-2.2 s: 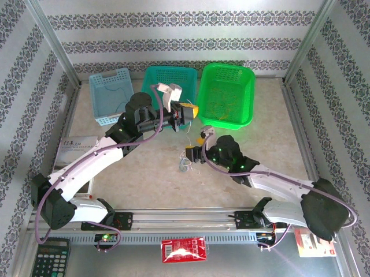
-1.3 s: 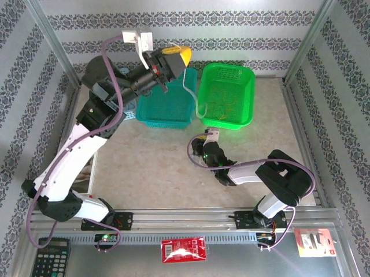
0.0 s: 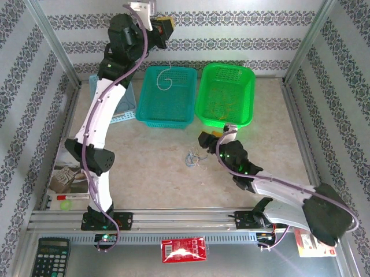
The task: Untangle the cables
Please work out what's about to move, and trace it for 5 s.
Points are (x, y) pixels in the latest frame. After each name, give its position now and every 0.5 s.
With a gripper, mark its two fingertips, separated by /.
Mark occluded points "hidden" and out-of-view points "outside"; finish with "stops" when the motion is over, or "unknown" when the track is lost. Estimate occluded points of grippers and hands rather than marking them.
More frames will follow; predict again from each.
white cable: (165, 77) (168, 86) (170, 98) (170, 100) stops
robot's left gripper: (171, 20)/(171, 20) (167, 61)/(174, 62) (162, 67)/(179, 70) (153, 90)/(170, 90) (147, 129)/(161, 124) (150, 130)/(164, 124) (154, 131)/(168, 126) (156, 128)/(170, 124) stops
robot's right gripper: (202, 131)/(212, 133) (217, 136)/(227, 138) (214, 139)/(224, 141) (207, 143)/(218, 145) (197, 150)/(206, 151) (202, 157)/(210, 158) (201, 155)/(208, 157) (202, 156)/(204, 156) (206, 147)/(210, 149) (203, 156)/(208, 159) (201, 154)/(201, 154)

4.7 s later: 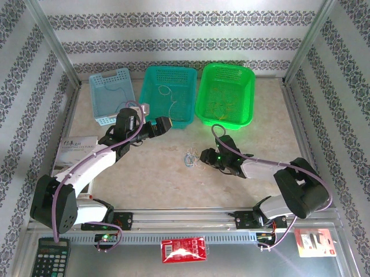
blue cable: (190, 160) (190, 160) (191, 161) (191, 161) (192, 161) (193, 162) (192, 167) (192, 168) (194, 166) stops
robot's left gripper: (157, 127)/(171, 123) (157, 126)/(171, 122) (169, 132)/(183, 132) (174, 147)/(190, 151) (174, 147)/(190, 151) (177, 141)/(193, 145) (176, 141)/(193, 143) (170, 134)/(187, 137) (170, 147)/(186, 150) stops
robot's right gripper: (202, 157)/(206, 159) (200, 152)/(200, 152) (196, 149)/(197, 149) (196, 149)/(197, 149) (197, 149)/(197, 149) (196, 152)/(196, 152) (193, 158)/(193, 158) (195, 154)/(196, 154) (196, 153)/(199, 153) (199, 150)/(204, 150) (207, 153)/(211, 154)

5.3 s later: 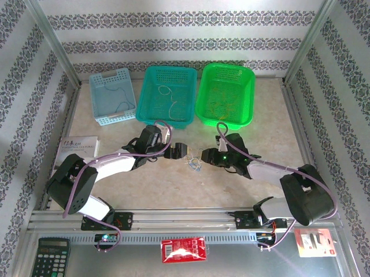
blue cable: (195, 164) (195, 164) (196, 163) (196, 162) (194, 161) (188, 160) (186, 162) (185, 159) (187, 157) stops
white cable: (194, 160) (193, 160) (193, 160) (193, 160) (190, 158) (184, 156) (182, 159) (179, 163) (181, 161) stops
robot's left gripper: (172, 147)/(187, 149) (173, 149)/(187, 147) (180, 152)/(190, 149) (186, 152)/(189, 151) (190, 142)/(190, 142) (176, 133)/(176, 133) (175, 133)/(176, 133) (170, 134)/(179, 132) (169, 139)/(177, 136) (184, 144)/(189, 140) (186, 145)/(191, 140)
robot's right gripper: (201, 156)/(205, 158) (201, 156)/(202, 156) (201, 156)/(201, 156) (199, 155)/(199, 155) (197, 156)/(197, 156) (196, 158)/(196, 158) (190, 161)/(191, 161) (187, 155)/(188, 155) (189, 151)/(189, 151) stops

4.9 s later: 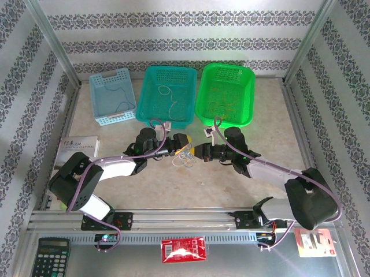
blue cable: (188, 156) (188, 157) (190, 155) (190, 154) (190, 154) (192, 155) (193, 155) (194, 152) (195, 150) (195, 147) (196, 144)
white cable: (182, 159) (183, 162) (184, 160) (184, 160) (184, 160) (186, 162) (188, 162) (191, 161) (192, 159) (193, 157) (194, 155)
robot's left gripper: (186, 145)/(191, 140) (187, 142)/(192, 138) (180, 140)/(186, 138) (179, 149)/(183, 150) (181, 151)/(186, 154) (187, 150)/(191, 152) (190, 150)/(190, 150) (188, 148)/(188, 148) (190, 149)/(190, 149) (191, 147)/(191, 147) (193, 143)/(193, 144)
robot's right gripper: (191, 150)/(191, 150) (191, 151)/(191, 151) (192, 149)/(192, 149) (193, 149)/(193, 149) (193, 149)/(193, 149) (193, 149)/(193, 149) (193, 148)/(193, 148) (193, 146)/(197, 146) (198, 145)/(200, 146) (201, 145)/(207, 146) (200, 152)/(207, 150)

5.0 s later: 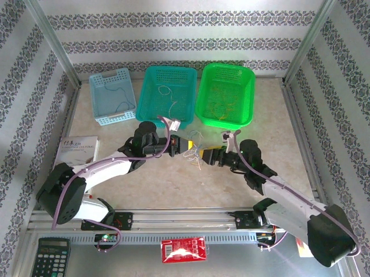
blue cable: (196, 144) (200, 143) (198, 135) (173, 97) (149, 59) (132, 67) (114, 87) (109, 99) (111, 105) stops
white cable: (194, 155) (198, 155) (201, 156) (201, 160) (201, 163) stops
robot's left gripper: (193, 144)/(193, 144) (195, 140)/(195, 140) (197, 122)/(197, 122) (184, 94)/(184, 94) (152, 55)/(152, 55) (115, 51)/(115, 51) (97, 66)/(97, 66) (95, 82)/(110, 74) (97, 72)/(113, 64) (140, 111)/(155, 108) (157, 132)/(173, 129)
robot's right gripper: (200, 151)/(207, 150) (193, 145)/(201, 143) (202, 151)/(206, 151) (201, 157)/(205, 157) (203, 159)/(207, 159) (198, 157)/(208, 157) (201, 150)/(212, 150) (206, 146)/(217, 147) (209, 148)/(220, 150) (214, 151)/(224, 154) (212, 153)/(217, 155)

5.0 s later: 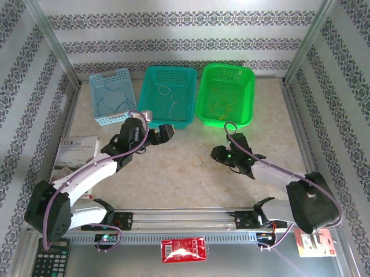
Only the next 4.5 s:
white cable: (201, 163) (200, 150) (197, 145) (198, 149) (199, 150) (190, 156) (182, 162) stops
robot's left gripper: (157, 132)/(173, 129) (157, 131)/(173, 128) (168, 129)/(179, 126) (175, 140)/(186, 138) (176, 144)/(187, 142) (175, 142)/(187, 141) (155, 133)/(171, 130) (157, 137)/(172, 134) (158, 138)/(173, 136) (161, 141)/(176, 138)
robot's right gripper: (212, 153)/(216, 155) (206, 140)/(206, 140) (204, 137)/(204, 137) (204, 137)/(204, 137) (204, 137)/(204, 137) (195, 144)/(195, 144) (175, 148)/(183, 147) (185, 156)/(195, 154) (190, 155)/(200, 154) (197, 144)/(206, 148)

